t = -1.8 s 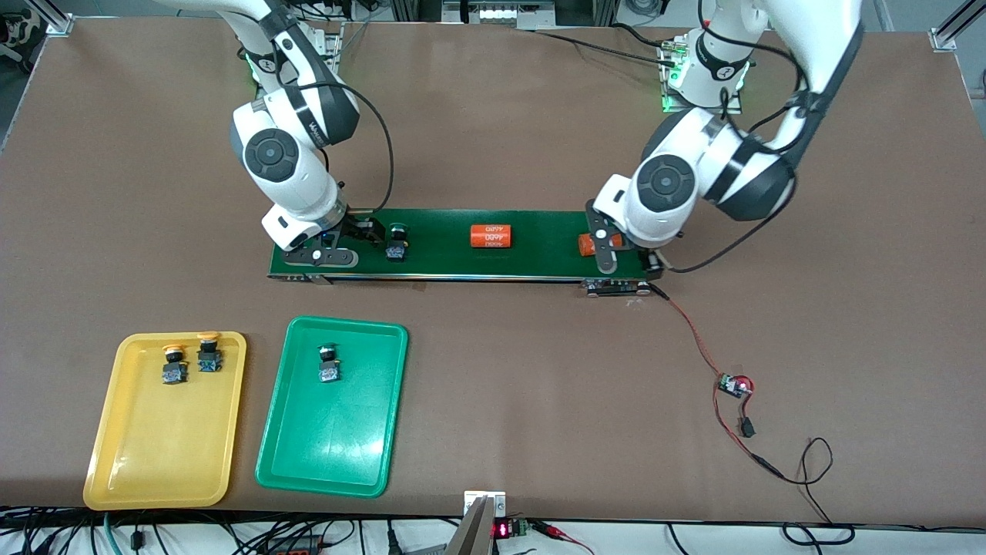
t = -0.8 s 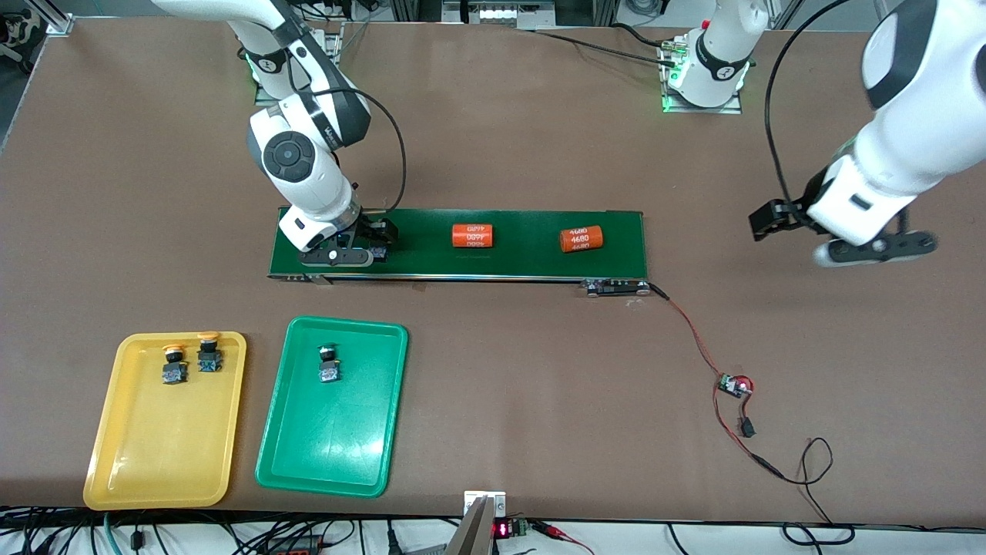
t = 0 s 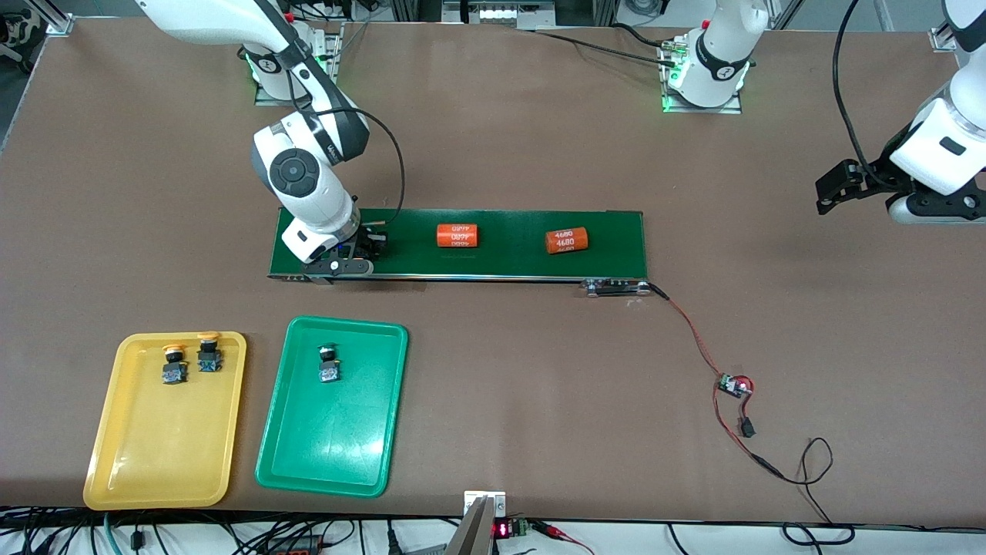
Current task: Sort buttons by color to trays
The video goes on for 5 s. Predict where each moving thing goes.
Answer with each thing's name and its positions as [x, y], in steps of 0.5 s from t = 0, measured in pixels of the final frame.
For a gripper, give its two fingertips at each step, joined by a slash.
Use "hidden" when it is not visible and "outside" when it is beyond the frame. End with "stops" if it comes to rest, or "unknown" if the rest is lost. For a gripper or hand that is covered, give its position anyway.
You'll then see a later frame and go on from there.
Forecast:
black push button with green cap: [365, 244] [343, 264] [315, 323] [329, 339] [344, 356] [355, 368] stops
orange cylinder: [456, 236] [448, 234] [439, 234] [430, 234] [421, 234] [412, 234] [404, 234] [395, 234] [387, 234] [378, 234] [368, 234]
orange cylinder: [565, 240] [558, 240] [548, 240] [539, 240] [530, 240] [522, 240] [513, 239] [504, 239] [495, 239] [486, 239] [477, 239]
robot's left gripper: [821, 209]/[884, 209] [824, 198]/[887, 198] [828, 192]/[891, 191] [830, 191]/[894, 191] stops
robot's right gripper: [353, 257]/[374, 257] [333, 282]/[351, 282] [303, 345]/[323, 344] [323, 376]/[342, 375] [333, 378]/[351, 376] [329, 378]/[362, 375] [310, 380]/[354, 377] [229, 333]/[281, 335] [151, 248]/[212, 249] [120, 181]/[184, 186] [137, 167]/[197, 171]

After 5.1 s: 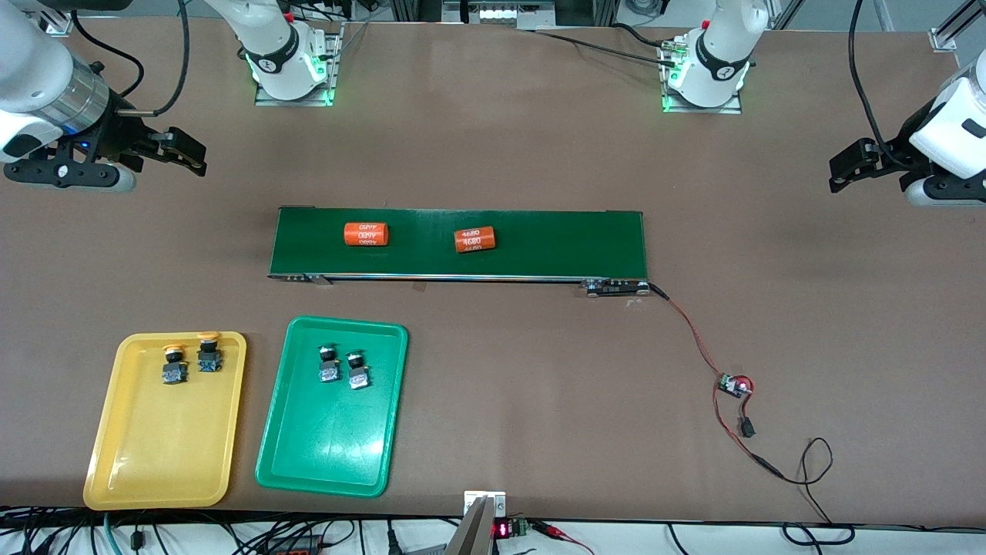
orange cylinder: [365, 234] [356, 233] [346, 233] [337, 233] [328, 233] [319, 233] [310, 233] [301, 232] [293, 231] [282, 231] [271, 232]
orange cylinder: [475, 239] [465, 239] [456, 239] [447, 239] [437, 239] [428, 239] [418, 239] [408, 238] [399, 238] [390, 237] [380, 237]
robot's right gripper: [143, 167]/[200, 171] [134, 167]/[190, 172] [122, 167]/[178, 174] [113, 163]/[170, 169] [108, 157]/[166, 164] [109, 159]/[167, 165] [114, 161]/[171, 167] [116, 163]/[173, 170] [119, 160]/[177, 166] [127, 162]/[185, 166] [126, 163]/[184, 167]

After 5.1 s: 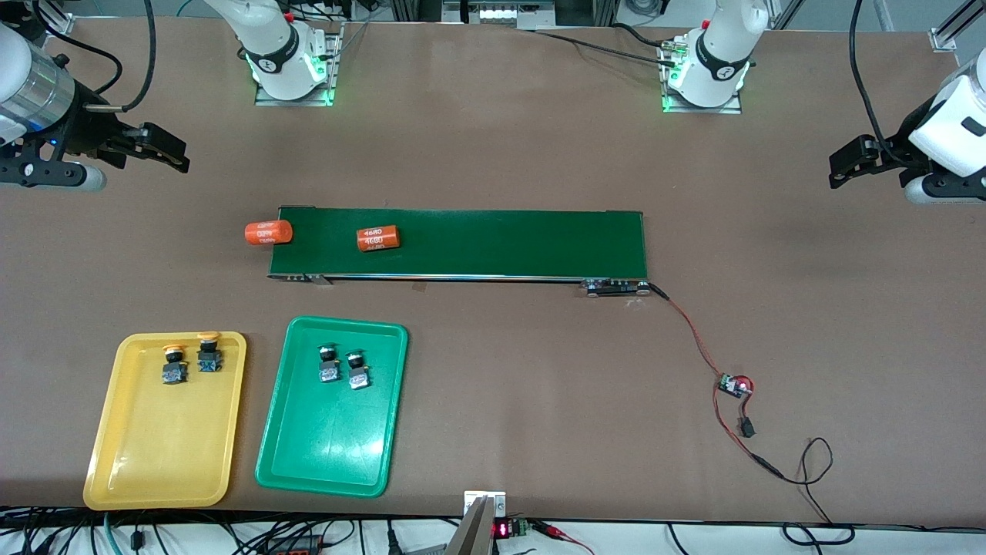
orange cylinder: [268, 233] [240, 238] [229, 244] stops
orange cylinder: [377, 237] [368, 237] [358, 237] [350, 237] [341, 237] [332, 237] [323, 237] [315, 237] [306, 237] [297, 237] [288, 241]

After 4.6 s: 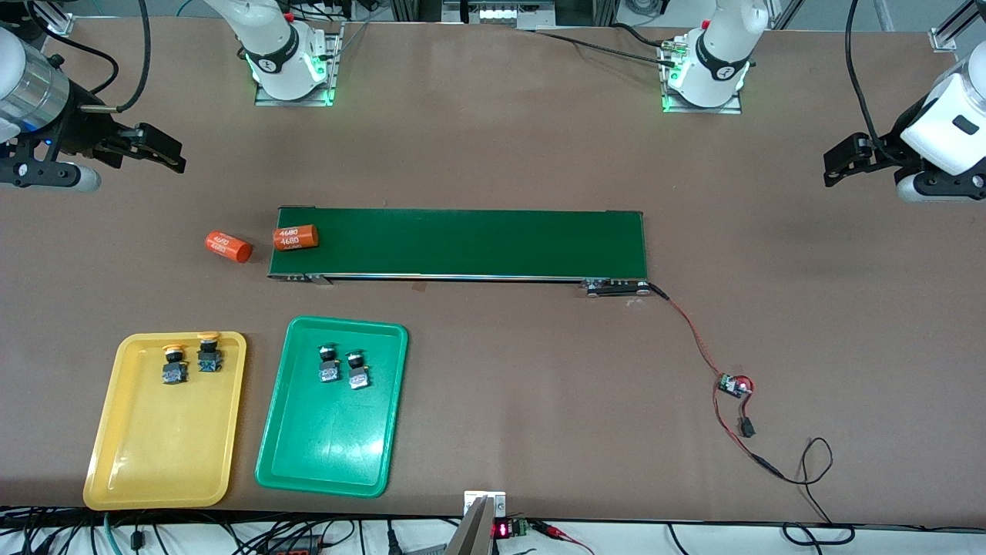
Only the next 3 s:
orange cylinder: [296, 237] [287, 242] [277, 246] [268, 252] [260, 264] [253, 277] [246, 287]

